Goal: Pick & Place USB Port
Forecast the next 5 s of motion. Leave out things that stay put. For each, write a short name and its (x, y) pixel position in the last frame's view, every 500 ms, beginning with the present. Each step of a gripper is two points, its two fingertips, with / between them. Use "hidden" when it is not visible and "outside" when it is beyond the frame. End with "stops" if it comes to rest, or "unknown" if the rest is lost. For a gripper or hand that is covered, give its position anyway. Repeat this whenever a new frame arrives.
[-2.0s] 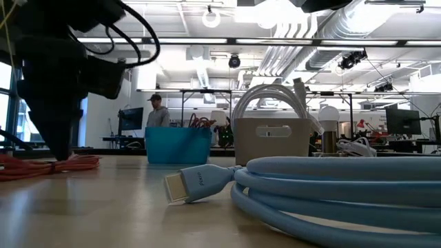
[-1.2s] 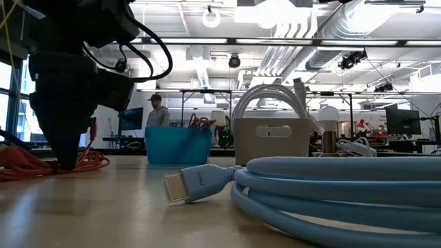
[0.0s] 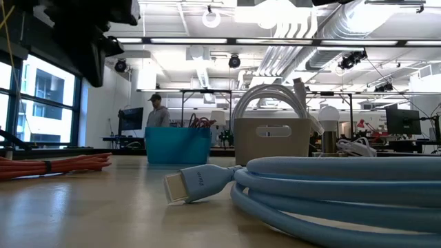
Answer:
red cable bundle: (52, 167) (52, 167) (52, 167) (52, 167) (52, 167) (52, 167) (54, 167) (58, 165) (63, 163) (132, 100) (145, 45)
robot's left gripper: (97, 86)/(96, 86) (91, 87)/(90, 87) (91, 94)/(82, 88) (95, 114)/(94, 104) (78, 135)/(78, 128) (71, 149)/(73, 143) (64, 163)/(65, 157) (52, 184)/(49, 183) (74, 171)/(73, 171) (140, 99)/(140, 99) (150, 47)/(150, 47)
robot's right gripper: outside/(316, 1) outside/(321, 3) outside/(325, 6) outside/(334, 9) outside/(341, 11) outside/(340, 11) outside/(343, 10) outside/(346, 9) outside/(341, 10) outside/(333, 12) (332, 0)/(307, 6)

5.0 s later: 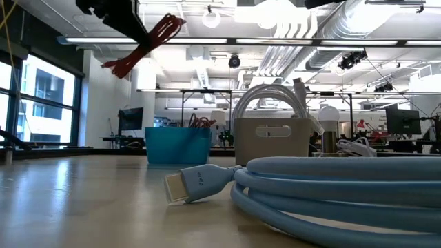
red cable bundle: (145, 45) (159, 61) (172, 76) (179, 90) (184, 106) (189, 120) (196, 136) stops
robot's left gripper: (150, 47)/(150, 47) (163, 57)/(163, 57) (173, 71)/(173, 71) (180, 89)/(180, 89) (184, 104)/(184, 104) (186, 113)/(185, 113) (189, 109)/(185, 109) (178, 52)/(171, 49) (124, 51)/(111, 45) (108, 45)/(90, 39) (117, 41)/(101, 36)
robot's right gripper: (332, 0)/(307, 6) (306, 11)/(290, 15) (295, 21)/(283, 23) (294, 21)/(283, 24) (293, 19)/(283, 22) (293, 19)/(283, 23) (295, 22)/(284, 25) (302, 31)/(290, 33) (302, 31)/(291, 34) (307, 23)/(294, 33) (308, 11)/(293, 27)

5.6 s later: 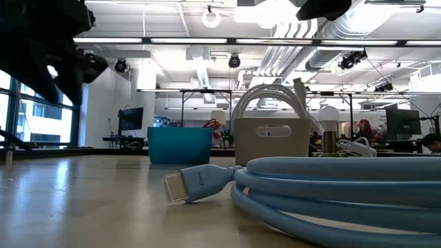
robot's left gripper: (78, 102)/(58, 99) (8, 69)/outside outside outside outside outside outside outside outside outside outside
robot's right gripper: outside/(299, 18) outside/(303, 18) outside/(313, 11) outside outside outside outside stops

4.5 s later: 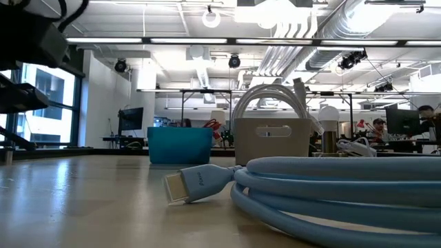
robot's right gripper: outside outside outside outside (384, 0)/(340, 19) outside/(337, 15) outside/(337, 12) outside/(339, 12) outside/(342, 9) outside/(341, 8) outside/(338, 6)

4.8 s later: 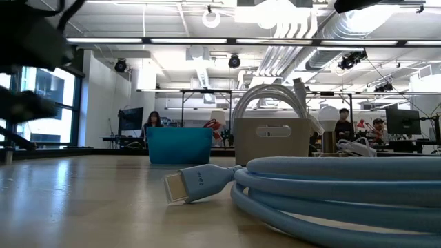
dark purple cable bundle: hidden (55, 74) (118, 52) (165, 55) (187, 96) (189, 103) (189, 116) (190, 127) stops
robot's left gripper: outside (75, 62)/(75, 62) (142, 14)/(142, 14) (179, 36)/(179, 36) (189, 76)/(189, 76) (190, 84)/(190, 84) (193, 114)/(193, 114) (191, 120)/(191, 120) (192, 112)/(191, 111) (182, 52)/(181, 51) outside
robot's right gripper: outside/(340, 7) outside outside outside outside outside outside outside outside outside outside

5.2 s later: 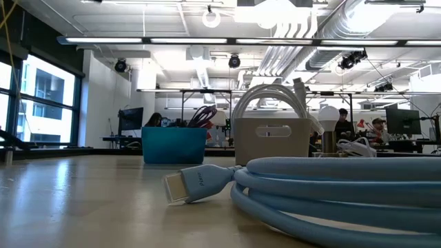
light blue HDMI cable: (331, 198) (331, 198) (331, 198) (331, 198) (331, 198) (330, 199) (326, 202) (304, 159) (271, 87) (255, 25) (249, 8)
robot's left gripper: outside (95, 20)/(92, 19) (99, 41)/(96, 40) (96, 39)/(92, 38) (96, 40)/(93, 40) (96, 40)/(93, 40) (96, 41)/(93, 41) (95, 43)/(91, 43) (94, 44)/(91, 44) (95, 45)/(92, 45) (98, 50)/(94, 50)
robot's right gripper: outside outside/(313, 23) (358, 87)/(323, 101) (353, 100)/(320, 119) (361, 137)/(323, 153) (362, 148)/(326, 160) (371, 178)/(334, 188) (317, 170)/(316, 171) (265, 97)/(264, 97) outside outside

